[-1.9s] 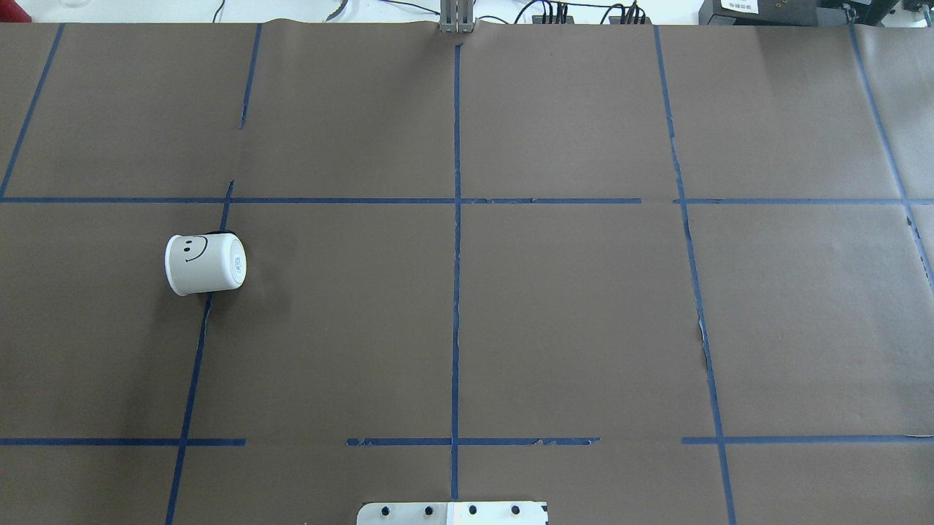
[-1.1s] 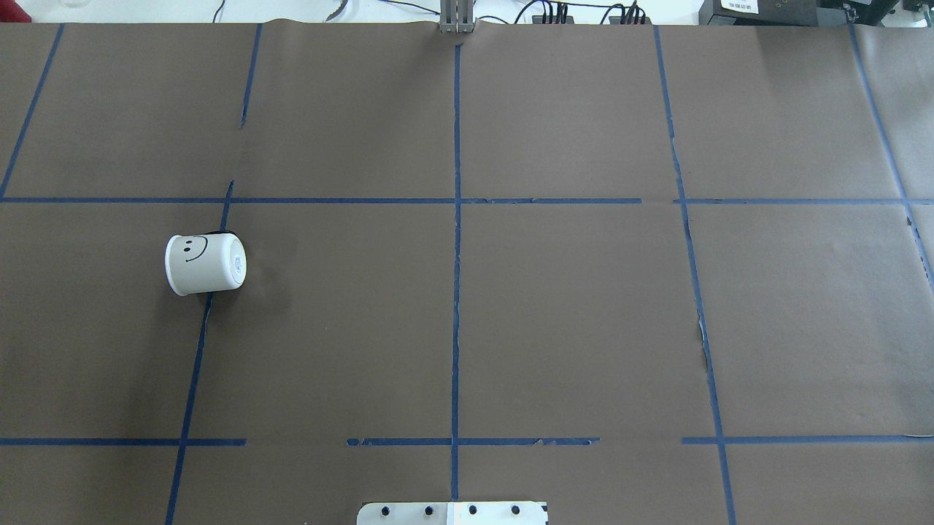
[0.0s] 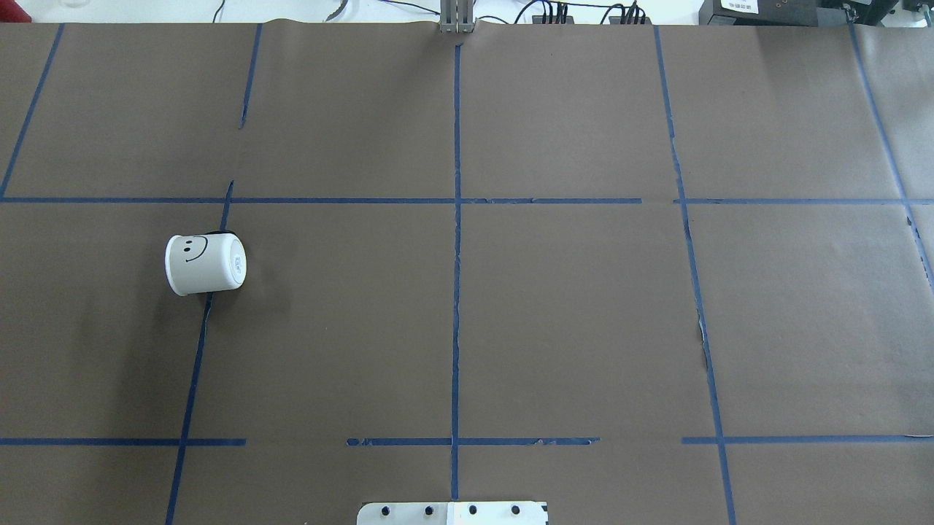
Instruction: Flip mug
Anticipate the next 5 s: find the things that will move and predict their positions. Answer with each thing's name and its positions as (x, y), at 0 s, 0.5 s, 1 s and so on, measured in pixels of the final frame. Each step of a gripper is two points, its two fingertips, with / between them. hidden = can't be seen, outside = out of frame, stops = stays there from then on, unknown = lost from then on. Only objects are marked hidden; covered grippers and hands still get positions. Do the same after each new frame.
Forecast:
white smiley mug: (206, 262) (206, 262) (206, 262) (206, 262) (206, 262) (206, 262) (206, 262) (206, 262) (211, 260) (223, 253) (273, 227)
robot's left gripper: outside outside/(14, 188) (39, 223)/(58, 192) (109, 240)/(120, 215) (148, 255)/(154, 236) (173, 250)/(179, 232) (185, 248)/(190, 231) (198, 255)/(203, 240) (208, 252)/(210, 246) (218, 243)/(218, 241) (268, 211)/(269, 209)

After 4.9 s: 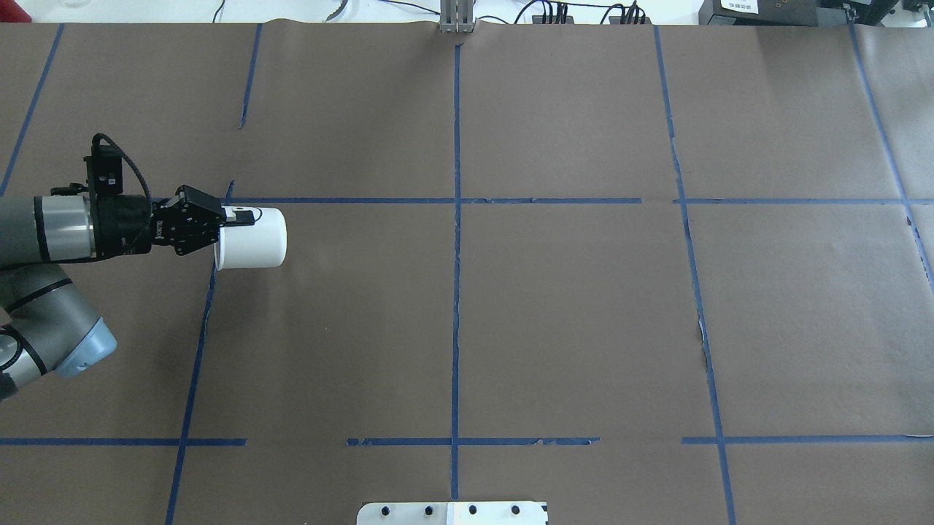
white smiley mug: (251, 238) (336, 196) (415, 198) (446, 222) (454, 232) (460, 241) (459, 251) (456, 259) stops
robot's left gripper: (251, 222)/(252, 220) (342, 175)/(344, 172) (433, 178)/(435, 176) (463, 217)/(466, 215) (468, 221)/(470, 220) (480, 233)/(483, 232) (478, 249)/(481, 248) (475, 253)/(478, 251) (459, 257)/(493, 243) (443, 238)/(495, 219) (363, 196)/(424, 177)

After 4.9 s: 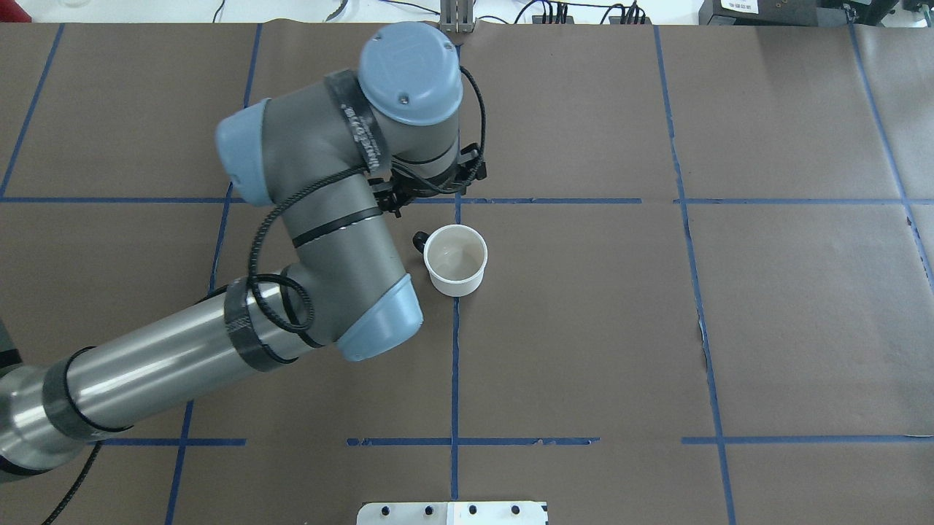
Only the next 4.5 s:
robot's left gripper: (394, 209)/(452, 189) (261, 150)/(327, 136) (52, 119)/(125, 124) outside outside outside outside outside outside outside

